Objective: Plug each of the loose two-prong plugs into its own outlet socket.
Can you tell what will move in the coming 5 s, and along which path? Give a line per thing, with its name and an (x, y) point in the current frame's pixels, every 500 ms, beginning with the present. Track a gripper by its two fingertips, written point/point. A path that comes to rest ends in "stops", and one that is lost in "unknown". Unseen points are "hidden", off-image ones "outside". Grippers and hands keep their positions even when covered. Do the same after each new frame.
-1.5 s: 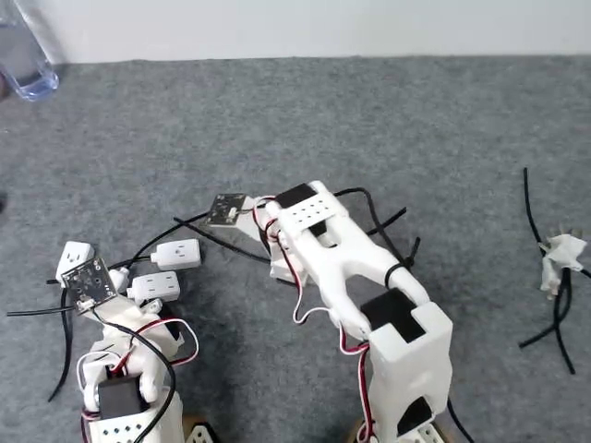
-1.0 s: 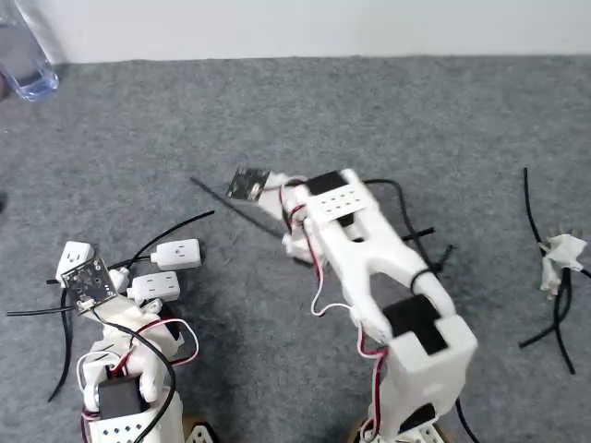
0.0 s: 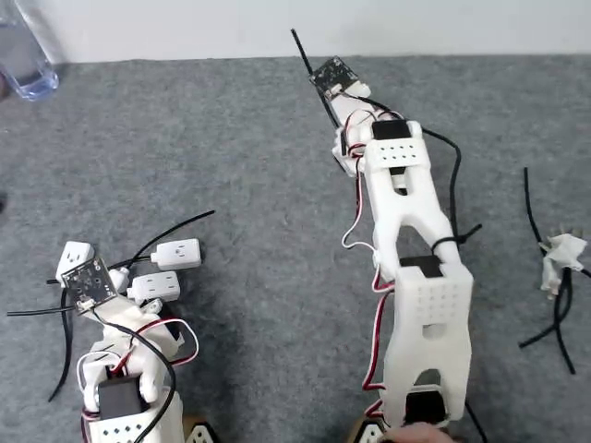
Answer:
left gripper: (139, 300)/(155, 300) (139, 300)/(155, 300) (139, 300)/(155, 300) (128, 291)/(144, 290) (91, 272)/(105, 266) (79, 262)/(92, 253) (129, 278)/(146, 281) (115, 251)/(137, 246) (157, 213)/(177, 233) (153, 253)/(160, 296) (144, 262)/(153, 300)
right gripper: (337, 162)/(364, 149) (335, 161)/(362, 146) (333, 159)/(361, 143) (336, 169)/(376, 144) (375, 226)/(430, 184) (377, 300)/(440, 257) (369, 298)/(436, 258) (366, 297)/(434, 257) stops

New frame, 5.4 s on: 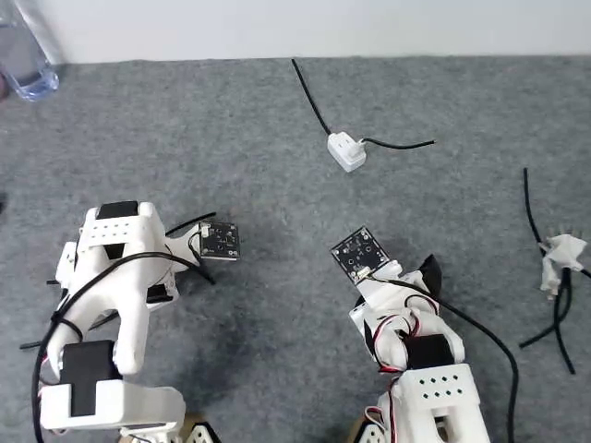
left gripper: (150, 269)/(161, 304) (144, 273)/(157, 305) (140, 276)/(153, 307) (136, 277)/(149, 309) (136, 279)/(149, 312) (137, 279)/(150, 311) (138, 276)/(151, 306) (142, 278)/(155, 313) (144, 281)/(160, 326) (142, 279)/(156, 316) (140, 278)/(153, 308)

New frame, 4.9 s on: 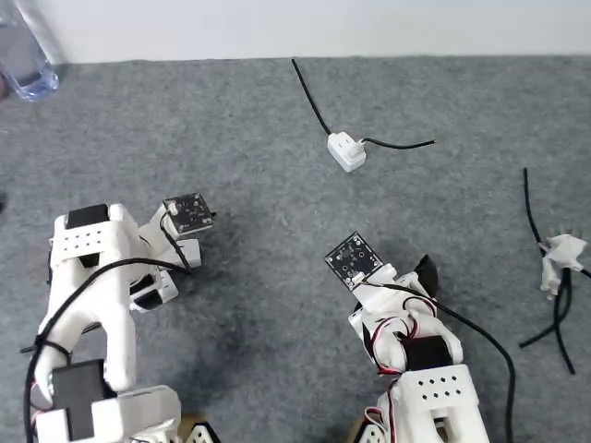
white outlet socket with black cord: (149, 295) (148, 293) (150, 299) (152, 303) (153, 304) (155, 304) (164, 291) (204, 282) (254, 287) (273, 282) (281, 289)
left gripper: (140, 278)/(153, 308) (139, 277)/(151, 306) (143, 283)/(156, 313) (147, 286)/(161, 321) (151, 288)/(170, 323) (153, 287)/(174, 321) (163, 275)/(180, 307) (205, 266)/(212, 299) (256, 273)/(253, 306) (275, 268)/(271, 300) (286, 267)/(281, 301)
right gripper: (362, 300)/(428, 255) (362, 300)/(428, 255) (362, 300)/(428, 255) (362, 300)/(428, 255) (362, 300)/(428, 255) (362, 300)/(428, 255) (362, 300)/(427, 255) (373, 291)/(444, 258) (409, 273)/(492, 271) (438, 265)/(525, 283) (438, 265)/(525, 283)

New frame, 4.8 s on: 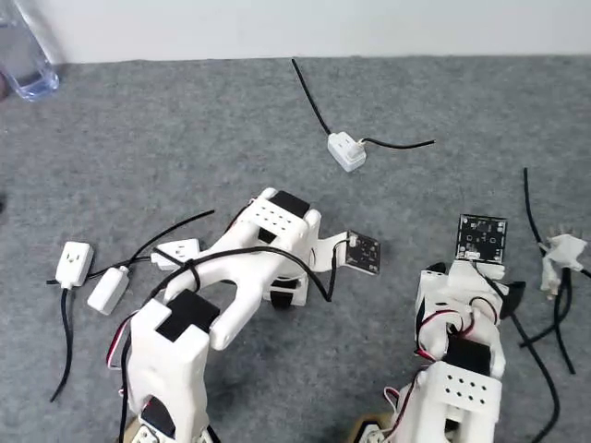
white two-prong plug with black cord: (565, 257) (565, 257) (565, 257) (565, 257) hidden hidden hidden (565, 257) (567, 247) (491, 256) (406, 281)
left gripper: (285, 274)/(281, 307) (287, 257)/(282, 291) (289, 240)/(284, 274) (268, 229)/(268, 260) (159, 242)/(179, 252) (137, 252)/(159, 256) (138, 262)/(156, 262) (139, 272)/(153, 268) stops
right gripper: (438, 265)/(525, 283) (438, 265)/(525, 283) (438, 265)/(525, 283) (449, 263)/(534, 282) (504, 253)/(580, 274) (526, 256)/(584, 265) (540, 262)/(577, 255) (554, 268)/(571, 246) (558, 258)/(572, 237) (485, 266)/(496, 244) (402, 290)/(410, 269)

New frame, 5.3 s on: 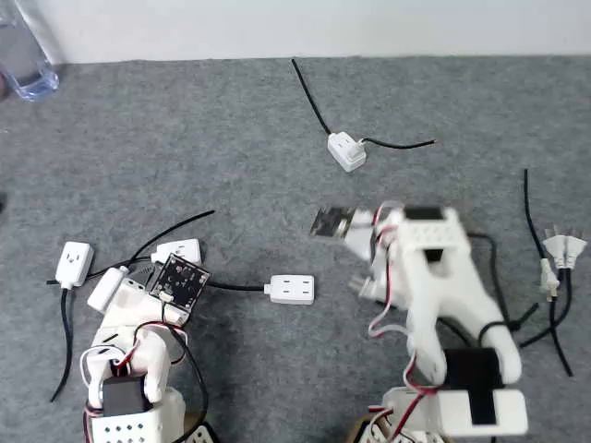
white two-prong plug with black cord: (378, 293) (371, 311) (376, 296) (375, 294) (375, 292) (375, 291) (370, 292) (366, 292) (363, 293) (360, 293) (358, 293)
left gripper: (139, 272)/(153, 268) (139, 272)/(153, 268) (139, 272)/(153, 268) (139, 273)/(154, 268) (140, 274)/(155, 269) (141, 275)/(156, 270) (144, 281)/(159, 277) (147, 287)/(162, 284) stops
right gripper: (373, 301)/(381, 281) (365, 320)/(374, 300) (370, 305)/(380, 285) (366, 302)/(377, 282) (363, 296)/(374, 278) (359, 291)/(371, 273) (355, 293)/(367, 276) (350, 295)/(363, 278) (347, 297)/(360, 280) (345, 299)/(358, 281) (343, 300)/(356, 281)

